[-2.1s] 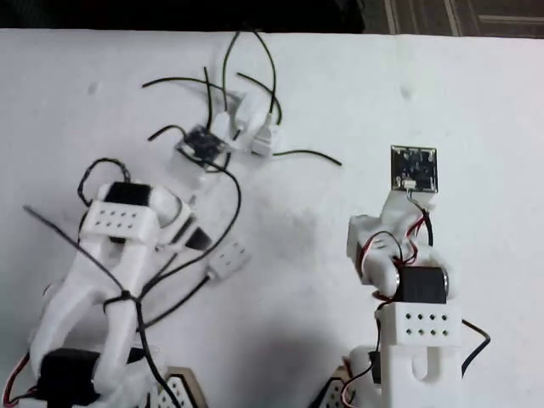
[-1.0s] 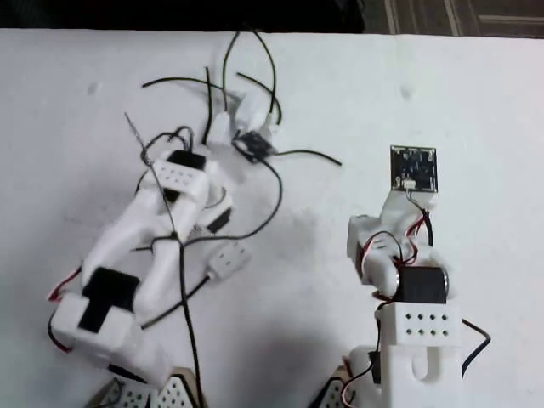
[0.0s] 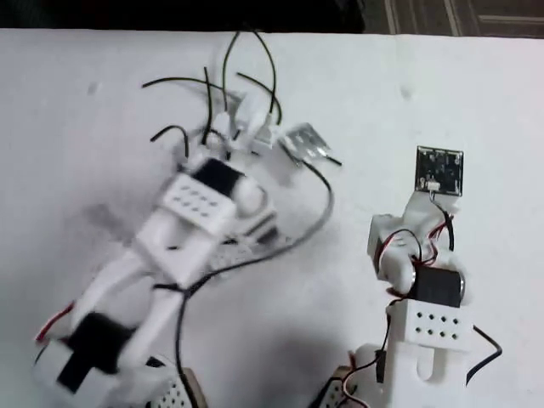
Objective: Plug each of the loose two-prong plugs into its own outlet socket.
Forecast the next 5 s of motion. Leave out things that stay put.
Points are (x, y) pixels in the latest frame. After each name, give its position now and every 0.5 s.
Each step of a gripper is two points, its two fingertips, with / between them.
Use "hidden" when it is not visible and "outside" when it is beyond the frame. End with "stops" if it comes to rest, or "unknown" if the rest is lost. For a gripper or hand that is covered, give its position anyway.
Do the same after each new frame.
white two-prong plug with black cord: (269, 243) (269, 242) (269, 242) hidden (263, 240) hidden hidden hidden (284, 249) (288, 257) (284, 257)
left gripper: (245, 221)/(258, 240) (128, 223)/(153, 227) (97, 254)/(126, 254) (106, 264)/(133, 265) stops
right gripper: (379, 234)/(393, 235) (331, 245)/(347, 236) (267, 269)/(286, 251) (259, 261)/(278, 240) (261, 258)/(280, 235) (263, 256)/(278, 235) (261, 252)/(274, 236) (274, 246)/(285, 233) (281, 257)/(294, 245) (285, 264)/(298, 252) (280, 263)/(293, 252)

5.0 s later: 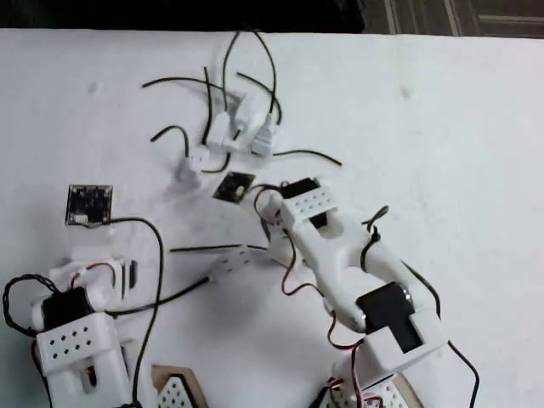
white two-prong plug with black cord: (284, 257) (288, 261) (289, 257) (289, 231) (256, 230) (230, 255) (237, 261) (249, 255) (255, 249) (252, 246) (247, 248)
left gripper: (107, 266)/(134, 267) (107, 266)/(134, 267) (104, 261)/(131, 261) (79, 235)/(112, 231) (99, 207)/(140, 204) (163, 205)/(201, 218) (158, 217)/(195, 231) (110, 227)/(146, 230) (83, 235)/(119, 232) stops
right gripper: (280, 263)/(293, 252) (287, 269)/(299, 257) (286, 265)/(299, 253) (282, 240)/(297, 230) (241, 229)/(262, 218) (211, 253)/(235, 240) (220, 265)/(240, 252) (234, 262)/(252, 249) (242, 258)/(258, 246) (241, 256)/(257, 243) (236, 252)/(254, 242)

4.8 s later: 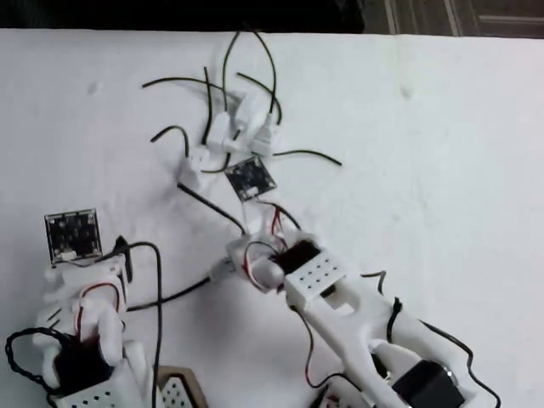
white two-prong plug with black cord: (250, 247) (244, 248) (245, 253) (243, 267) (248, 267) (278, 247) (312, 229) (340, 222) (346, 220) (346, 220) (320, 228)
white outlet socket with black cord: (230, 265) (229, 268) (228, 271) (227, 290) (232, 295) (234, 297) (234, 297) (234, 297) (239, 280) (244, 252) (246, 244)
left gripper: (86, 238)/(121, 235) (86, 238)/(121, 235) (86, 238)/(121, 235) (88, 238)/(123, 236) (96, 237)/(132, 237) (135, 246)/(167, 255) (182, 262)/(207, 280) (219, 277)/(238, 305) (234, 266)/(247, 287) (239, 242)/(252, 259) (208, 233)/(226, 247)
right gripper: (241, 256)/(257, 244) (233, 249)/(252, 241) (234, 253)/(254, 246) (230, 265)/(250, 257) (233, 262)/(254, 254) (260, 235)/(281, 232) (295, 214)/(316, 214) (325, 206)/(345, 209) (331, 204)/(351, 208) (331, 204)/(351, 208) (304, 213)/(325, 214)

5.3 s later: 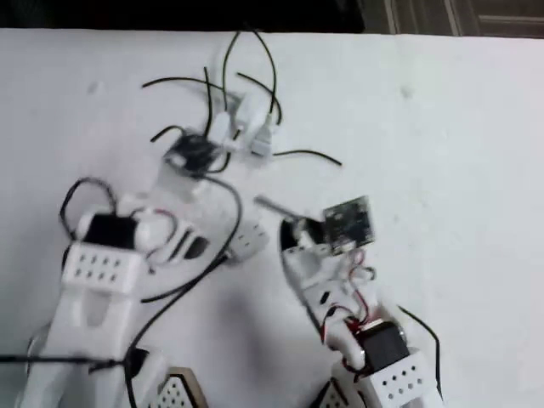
white two-prong plug with black cord: (301, 234) (267, 228) (252, 230) (257, 225) (258, 219) (258, 218) (256, 221) (254, 225) (259, 225) (260, 227) (263, 233)
left gripper: (184, 229)/(205, 243) (149, 253)/(175, 261) (144, 257)/(172, 266) stops
right gripper: (284, 219)/(305, 218) (251, 220)/(272, 216) (239, 225)/(259, 220) (245, 219)/(264, 215) (246, 212)/(265, 209) (246, 210)/(264, 207) (244, 212)/(263, 209) (243, 218)/(261, 214) (247, 218)/(266, 214) (248, 220)/(267, 217) (252, 228)/(269, 224)

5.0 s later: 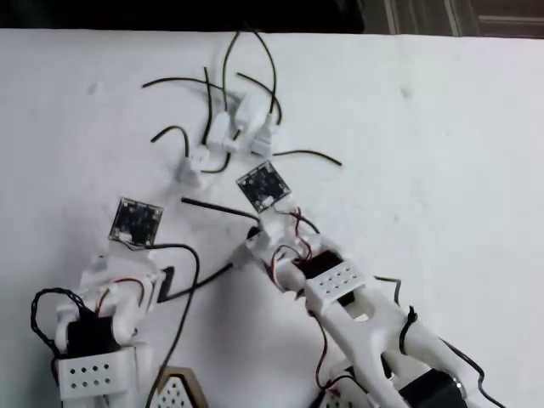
white two-prong plug with black cord: (263, 233) (264, 234) (266, 234) (264, 242) (263, 247) (261, 247) (260, 244) (258, 238) (244, 221) (230, 203) (224, 196)
white outlet socket with black cord: (251, 252) (251, 252) (251, 251) (251, 252) (251, 254) (251, 254) (251, 254) (249, 251) (241, 235) (233, 220) (230, 213)
left gripper: (145, 258)/(173, 267) (145, 258)/(173, 267) (145, 258)/(173, 267) (145, 258)/(173, 267) (145, 258)/(173, 267) (145, 258)/(173, 267) (168, 257)/(195, 272) (200, 250)/(227, 272) (206, 227)/(230, 245) (212, 203)/(234, 217) (193, 186)/(217, 197)
right gripper: (252, 228)/(269, 224) (254, 228)/(272, 224) (256, 229)/(274, 225) (257, 239)/(276, 230) (258, 248)/(277, 235) (257, 247)/(276, 233) (273, 234)/(291, 225) (297, 217)/(313, 214) (305, 211)/(321, 210) (313, 206)/(328, 206) (316, 205)/(331, 205)

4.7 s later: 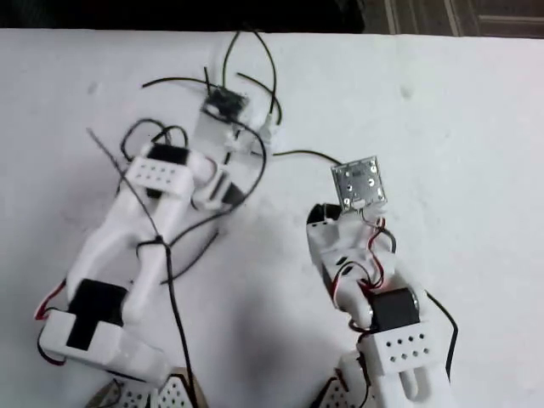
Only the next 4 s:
left gripper: (214, 194)/(235, 206) (179, 181)/(204, 192) (147, 182)/(178, 191) (128, 202)/(150, 206) (144, 234)/(160, 237) (139, 255)/(153, 258) (140, 264)/(155, 267) (142, 273)/(156, 277) (143, 279)/(157, 282)
right gripper: (316, 204)/(331, 204) (316, 205)/(331, 205) (316, 207)/(331, 207) (320, 224)/(334, 224) (314, 249)/(326, 249) (316, 279)/(329, 277) stops

